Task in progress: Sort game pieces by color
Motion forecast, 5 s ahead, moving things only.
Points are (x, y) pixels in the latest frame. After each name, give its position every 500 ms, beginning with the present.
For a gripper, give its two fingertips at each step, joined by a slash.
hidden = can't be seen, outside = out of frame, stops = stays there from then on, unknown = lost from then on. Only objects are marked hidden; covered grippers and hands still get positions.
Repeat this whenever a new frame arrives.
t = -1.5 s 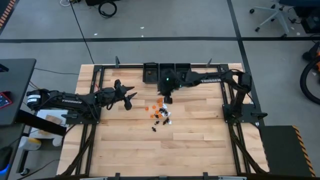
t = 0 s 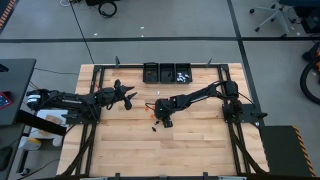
robot's right gripper: (160, 118)/(159, 115) (161, 114)/(160, 112) (156, 106)/(156, 104) (161, 116)/(160, 112) (162, 117)/(160, 113) (162, 117)/(161, 113) (161, 116)/(160, 113) (159, 114)/(159, 112) (156, 116)/(156, 113) (155, 115)/(155, 113) (155, 113)/(155, 112)

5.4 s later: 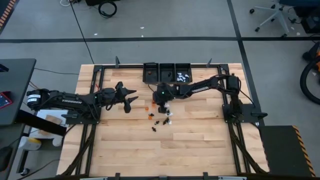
robot's right gripper: (153, 103)/(153, 102) (152, 78)/(153, 77) (152, 78)/(153, 76) (153, 79)/(154, 77) (152, 80)/(153, 77) (150, 96)/(150, 93) (151, 106)/(151, 100) (153, 107)/(153, 100) (151, 108)/(151, 101) (152, 108)/(153, 103) (154, 105)/(154, 102)

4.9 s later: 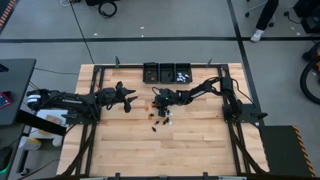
orange game piece: (154, 106) (154, 99) (151, 88) (151, 74) (151, 74) (150, 74) (150, 74) hidden hidden hidden hidden
orange game piece: (153, 105) (152, 99) (150, 88) (150, 73) (150, 73) (150, 73) (150, 73) hidden hidden hidden hidden
robot's right gripper: (153, 106)/(153, 103) (152, 102)/(153, 99) (148, 89)/(150, 87) (150, 74)/(152, 72) (148, 73)/(149, 71) (148, 73)/(150, 71) (149, 75)/(151, 73) (148, 77)/(149, 75) (150, 77)/(152, 75) (148, 77)/(150, 74) (147, 76)/(149, 72)

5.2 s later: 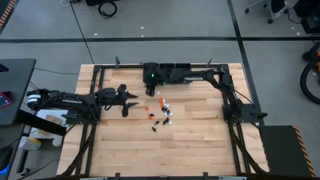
robot's left gripper: (138, 98)/(139, 103) (141, 102)/(141, 107) (148, 103)/(148, 108) (151, 105)/(151, 110) (151, 107)/(151, 111) (151, 108)/(151, 110) (152, 105)/(152, 107) (157, 98)/(157, 100) (159, 89)/(159, 91) (158, 75)/(159, 77) (156, 72)/(157, 74)
robot's right gripper: (145, 86)/(147, 82) (154, 99)/(156, 95) (162, 103)/(164, 98) (163, 104)/(165, 99) stops

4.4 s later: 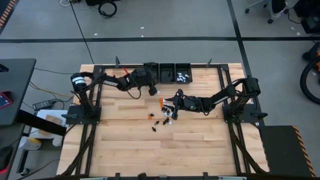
robot's left gripper: (159, 78)/(160, 80) (156, 72)/(157, 74) (155, 71)/(158, 76) (151, 87)/(152, 92) (149, 100)/(149, 105) (149, 100)/(150, 105) (148, 106)/(148, 110) (152, 114)/(151, 119) (152, 115)/(151, 120) (151, 120)/(150, 125) (151, 121)/(150, 125)
robot's right gripper: (164, 105)/(165, 100) (164, 105)/(165, 100) (164, 105)/(165, 100) (165, 104)/(167, 100) (166, 104)/(167, 99) (167, 102)/(168, 98) stops

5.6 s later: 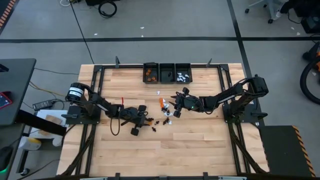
orange game piece: (150, 123) (152, 119) (154, 112) (156, 103) (158, 104) (159, 104) (159, 104) hidden hidden hidden hidden
robot's left gripper: (151, 122)/(150, 124) (152, 119)/(152, 121) (153, 111)/(153, 112) (153, 93)/(153, 95) (157, 98)/(157, 101) (159, 101)/(159, 106) (159, 104)/(159, 107) (159, 102)/(159, 104) (158, 88)/(159, 90) (155, 69)/(156, 71) (155, 69)/(157, 72)

